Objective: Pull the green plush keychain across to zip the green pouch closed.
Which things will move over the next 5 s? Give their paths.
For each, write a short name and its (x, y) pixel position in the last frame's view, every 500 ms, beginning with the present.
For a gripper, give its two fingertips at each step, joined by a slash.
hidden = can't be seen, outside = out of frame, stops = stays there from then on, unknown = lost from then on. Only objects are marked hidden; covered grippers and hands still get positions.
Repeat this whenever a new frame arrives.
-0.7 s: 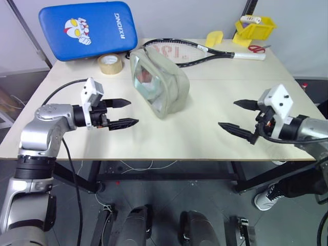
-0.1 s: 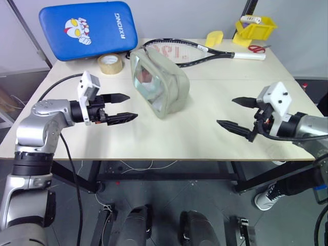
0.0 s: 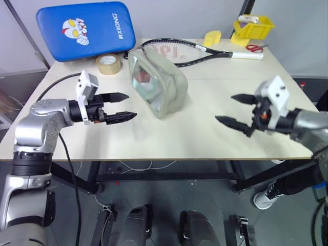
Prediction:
green pouch with clear window: (158, 83) (155, 82) (153, 80) (163, 90) (172, 100) (178, 102) (181, 105) (182, 110) stops
green plush keychain: hidden hidden hidden hidden (135, 83) (137, 84) (138, 89) (137, 97) (137, 100) (137, 99) (135, 97)
left gripper: (129, 96)/(137, 114) (121, 85)/(130, 102) (114, 78)/(125, 95) (118, 77)/(128, 94) (122, 77)/(131, 94) (125, 78)/(133, 95) (125, 78)/(133, 95) (125, 79)/(134, 97) (128, 85)/(135, 101) (132, 91)/(136, 101) (134, 94)/(134, 97)
right gripper: (230, 97)/(215, 117) (185, 77)/(177, 97) (152, 64)/(150, 78) (171, 69)/(167, 85) (190, 74)/(184, 92) (175, 80)/(170, 95) (179, 90)/(175, 97) (191, 90)/(186, 104) (213, 87)/(207, 111) (216, 95)/(209, 109) (218, 101)/(212, 107)

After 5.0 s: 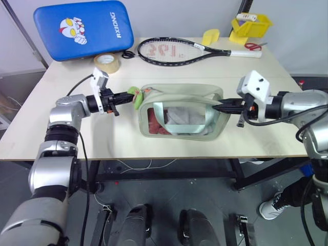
green plush keychain: (135, 97) (156, 84) (166, 81) (167, 83) (168, 84) (169, 85) (170, 86) (210, 94) (251, 101) (241, 115) (235, 120)
left gripper: (134, 94)/(134, 97) (155, 77)/(158, 83) (158, 74)/(162, 84) (149, 80)/(154, 95) (144, 89)/(149, 104) (146, 96)/(149, 105) (147, 103)/(150, 106) stops
right gripper: (218, 101)/(212, 107) (216, 101)/(210, 107) (215, 101)/(209, 107) (214, 101)/(209, 107) (207, 97)/(200, 106) (187, 85)/(179, 102) (169, 79)/(159, 99) (207, 91)/(202, 103) (246, 104)/(245, 107) (236, 117)/(235, 121) (231, 122)/(229, 127)

